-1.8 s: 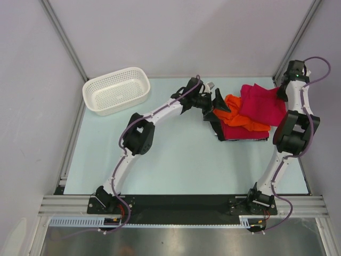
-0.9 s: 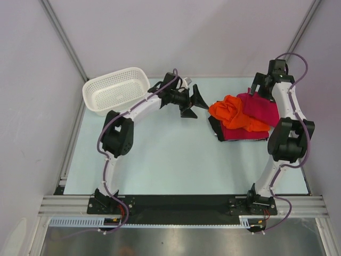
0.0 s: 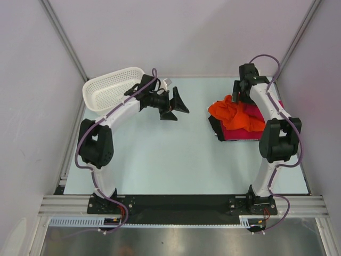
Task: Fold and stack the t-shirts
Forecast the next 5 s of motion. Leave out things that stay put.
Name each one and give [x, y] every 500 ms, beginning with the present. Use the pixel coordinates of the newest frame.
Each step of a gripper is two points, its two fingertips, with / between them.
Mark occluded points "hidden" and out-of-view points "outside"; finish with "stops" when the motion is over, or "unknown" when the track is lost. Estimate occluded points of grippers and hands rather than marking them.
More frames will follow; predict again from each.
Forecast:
robot's left gripper: [178, 119]/[189, 112] [177, 119]/[188, 112] [175, 125]/[186, 118] [174, 126]/[186, 119] [173, 127]/[185, 121] [172, 128]/[184, 122] [172, 128]/[184, 122] [172, 128]/[184, 122] [171, 129]/[183, 123] stops
robot's right gripper: [239, 103]/[257, 105] [244, 97]/[262, 100] [235, 97]/[252, 100] [229, 109]/[238, 111] [226, 125]/[235, 126] [232, 126]/[235, 127] [227, 131]/[227, 131] [226, 141]/[228, 141] [223, 118]/[223, 118] [229, 113]/[229, 113] [223, 119]/[223, 119]

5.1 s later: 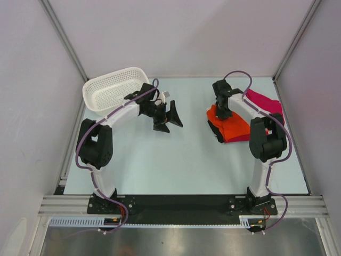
crimson t-shirt: [262, 107] [262, 108] [262, 109] [262, 109] [262, 109] [262, 109] [260, 109] [254, 104] [247, 106] [244, 113] [241, 117]
robot's left gripper: [170, 131]/[182, 126] [169, 132]/[182, 127] [168, 134]/[181, 129] [168, 136]/[180, 131] stops
robot's right gripper: [222, 120]/[222, 120] [213, 121]/[213, 121] [231, 99]/[250, 99] [240, 109]/[257, 105] [246, 107]/[262, 104] [257, 106]/[257, 106] [260, 99]/[260, 99] [249, 90]/[249, 90] [233, 109]/[233, 109] [228, 129]/[228, 129] [214, 139]/[232, 133]

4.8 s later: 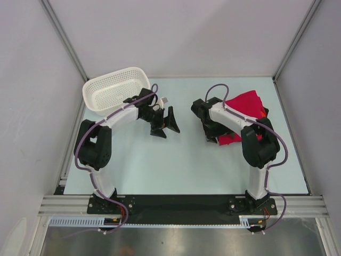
crimson t-shirt: [241, 117] [239, 119] [239, 118] [239, 115] [240, 115] [240, 116] [241, 118] [242, 117] [244, 117] [248, 117] [258, 118]
orange t-shirt: [238, 120] [238, 120] [238, 120] [238, 120] [238, 120] [238, 120] [239, 120] [241, 120] [243, 120] [248, 120] [256, 121]
stack of folded red and black t-shirts: [239, 124] [239, 124] [239, 124] [239, 124] [239, 124] [239, 124] [240, 124] [241, 124] [243, 124] [247, 124] [256, 125]
robot's left gripper: [166, 137]/[179, 131] [167, 136]/[179, 131] [165, 139]/[178, 133] [164, 138]/[177, 132] [164, 138]/[177, 133] [164, 139]/[177, 134] [152, 121]/[169, 120] [134, 126]/[153, 127] stops
robot's right gripper: [217, 141]/[233, 137] [230, 110]/[230, 110] [240, 117]/[240, 117] [240, 115]/[240, 115] [250, 114]/[250, 114] [261, 92]/[261, 92] [215, 103]/[223, 104] [199, 118]/[199, 118] [205, 121]/[205, 121] [222, 123]/[222, 123] [240, 124]/[240, 124]

